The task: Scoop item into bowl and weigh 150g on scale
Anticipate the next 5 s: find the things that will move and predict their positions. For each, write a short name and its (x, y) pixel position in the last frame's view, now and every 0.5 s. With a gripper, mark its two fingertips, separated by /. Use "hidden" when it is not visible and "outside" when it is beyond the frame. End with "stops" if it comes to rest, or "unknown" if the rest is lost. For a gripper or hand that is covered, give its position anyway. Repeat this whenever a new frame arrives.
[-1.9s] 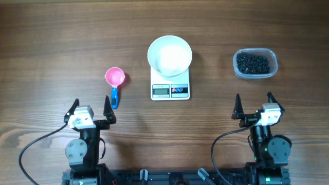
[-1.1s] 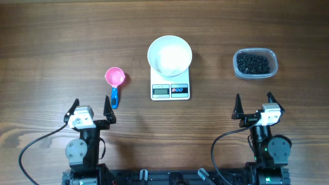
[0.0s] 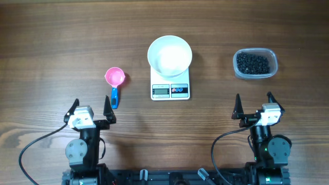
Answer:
left gripper: (77, 99)/(107, 96) (77, 99)/(107, 96) (77, 99)/(107, 96) (77, 99)/(107, 96) (77, 99)/(107, 96) (77, 99)/(107, 96) (77, 99)/(107, 96) (86, 97)/(113, 97) (97, 96)/(122, 103) (105, 94)/(128, 103) (113, 92)/(132, 89)

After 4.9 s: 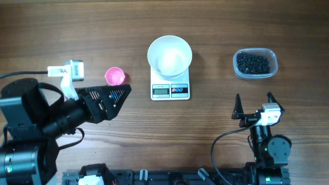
left gripper: (113, 89)/(131, 87) (112, 102)/(135, 98) (102, 97)/(122, 92) (92, 91)/(109, 87) (89, 91)/(104, 87) (95, 95)/(108, 92) (96, 95)/(109, 92) (97, 95)/(110, 91) (88, 98)/(102, 91) (87, 99)/(101, 93) (90, 100)/(104, 94)

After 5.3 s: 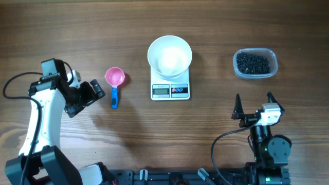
left gripper: (91, 100)/(105, 95) (95, 99)/(109, 95) (95, 99)/(109, 94) (95, 99)/(109, 94) (95, 99)/(109, 94) (100, 98)/(116, 93) (106, 97)/(123, 93) (109, 97)/(127, 93) stops

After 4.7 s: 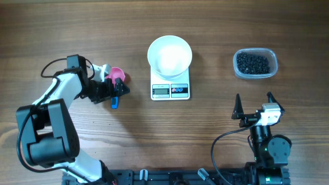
left gripper: (109, 95)/(130, 91) (109, 94)/(129, 91) (109, 94)/(129, 91) (109, 94)/(129, 91) (109, 94)/(129, 91) (109, 94)/(129, 91) (109, 94)/(130, 90) (108, 94)/(130, 90) (108, 94)/(130, 90) (112, 94)/(129, 91) (116, 95)/(126, 94)

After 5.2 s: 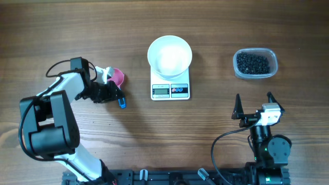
pink scoop with blue handle: (117, 86) (115, 86) (112, 80) (110, 78) (109, 76) (107, 75) (109, 77) (113, 78) (116, 82) (124, 86) (128, 88)
left gripper: (118, 96)/(124, 95) (118, 95)/(123, 94) (117, 91)/(122, 89) (116, 88)/(122, 86) (116, 86)/(121, 84) (115, 84)/(120, 82) (118, 86)/(123, 84) (121, 87)/(127, 85) (125, 92)/(130, 90) (132, 96)/(138, 95) (137, 99)/(143, 97)

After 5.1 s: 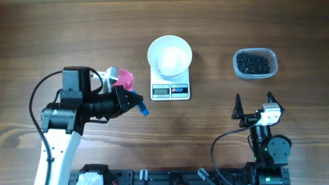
left gripper: (137, 99)/(143, 98) (142, 103)/(148, 102) (141, 103)/(147, 102) (141, 103)/(147, 102) (140, 102)/(147, 101) (141, 101)/(147, 100) (141, 100)/(147, 99) (141, 99)/(147, 98) (142, 99)/(148, 98) (142, 98)/(148, 97) (142, 95)/(149, 94)

